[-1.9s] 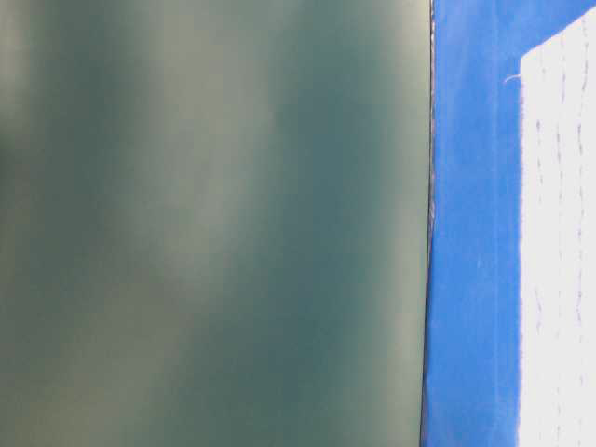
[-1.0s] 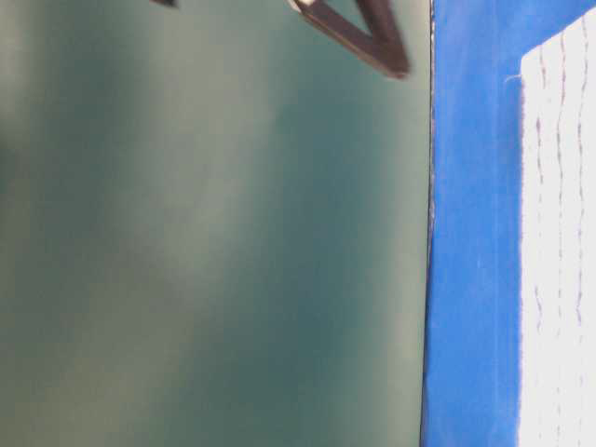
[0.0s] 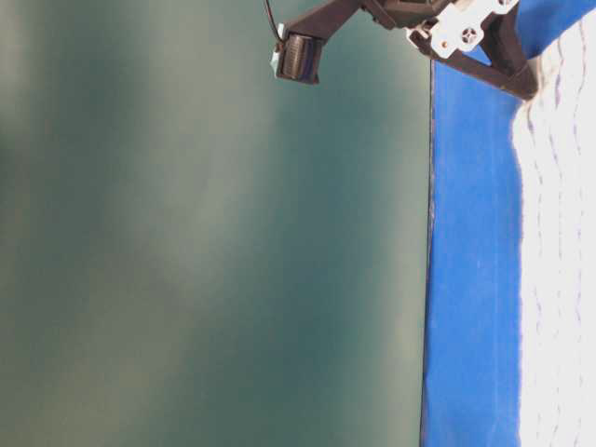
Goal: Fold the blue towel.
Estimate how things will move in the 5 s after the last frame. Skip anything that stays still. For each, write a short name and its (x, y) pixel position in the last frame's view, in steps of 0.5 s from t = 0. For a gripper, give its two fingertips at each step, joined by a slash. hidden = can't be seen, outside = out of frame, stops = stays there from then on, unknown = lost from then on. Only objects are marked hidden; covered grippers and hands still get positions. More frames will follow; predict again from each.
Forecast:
white towel with blue stripes: (560, 237) (557, 240) (552, 244) (541, 248) (560, 234) (577, 234) hidden hidden hidden hidden hidden
right gripper: (530, 98)/(535, 90) (529, 94)/(534, 87) (517, 91)/(522, 85) (491, 90)/(498, 84) (523, 41)/(531, 34) outside outside (545, 31)/(579, 9) (560, 29)/(584, 12) (586, 27)/(593, 17) (579, 21)/(581, 14)

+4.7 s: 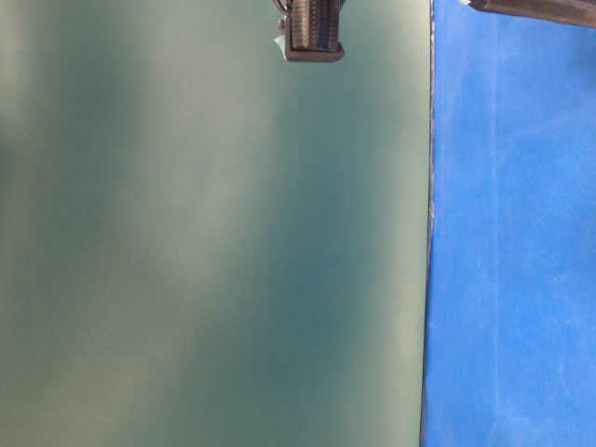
white towel with blue stripes: hidden hidden (570, 216) (538, 217) (499, 219) (469, 261) (477, 256) (500, 138) (510, 120) (521, 179) (529, 202)
right gripper: (594, 26)/(594, 19) (567, 18)/(571, 11) (539, 11)/(546, 4) (460, 31)/(468, 25) (369, 59)/(376, 52) (322, 125)/(328, 119) (295, 189)/(301, 183) (293, 163)/(299, 157) (332, 162)/(338, 155) (365, 206)/(370, 199) (348, 203)/(354, 196)
left gripper: outside outside outside outside outside outside (498, 260)/(516, 274) (494, 107)/(514, 120) (547, 76)/(562, 90) (588, 212)/(594, 225) (516, 292)/(523, 310)

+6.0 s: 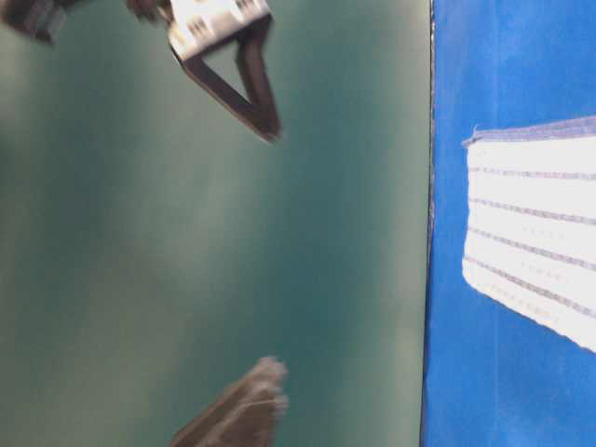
white towel with blue stripes: (537, 223) (537, 223) (537, 223) (537, 223) (537, 224) (536, 224) (534, 227) (518, 245) (515, 245) (519, 246) (543, 247)
right gripper: (271, 142)/(279, 135) (255, 74)/(267, 65) (274, 101)/(284, 91) (382, 134)/(391, 127) (470, 160)/(477, 154) (481, 157)/(487, 149) (471, 165)/(477, 158) (425, 179)/(431, 172) (424, 179)/(430, 173) (438, 176)/(445, 170) (501, 162)/(509, 154)
left gripper: (271, 362)/(282, 400) (241, 415)/(254, 423) (260, 384)/(270, 391) (373, 315)/(379, 322) (465, 260)/(469, 267) (481, 259)/(488, 265) (479, 264)/(486, 270) (438, 278)/(444, 284) (435, 295)/(442, 302) (452, 315)/(461, 322) (524, 337)/(535, 346)

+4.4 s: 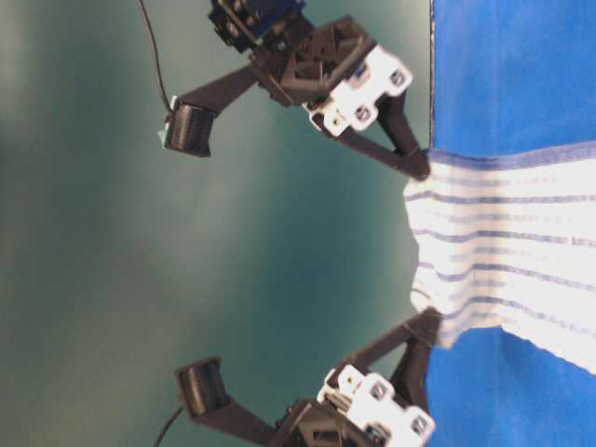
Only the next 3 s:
white towel with blue stripes: (513, 246) (539, 247) (556, 249) (559, 250) (559, 255) stops
right gripper: (423, 180)/(429, 173) (488, 165)/(496, 157) (540, 156)/(549, 147) (574, 163)/(585, 154) (569, 177)/(565, 171) (458, 152)/(455, 142) (327, 115)/(350, 88)
left gripper: (432, 309)/(441, 316) (513, 333)/(523, 342) (561, 349)/(572, 358) (589, 355)/(594, 361) (572, 354)/(594, 371) (546, 356)/(594, 386) outside

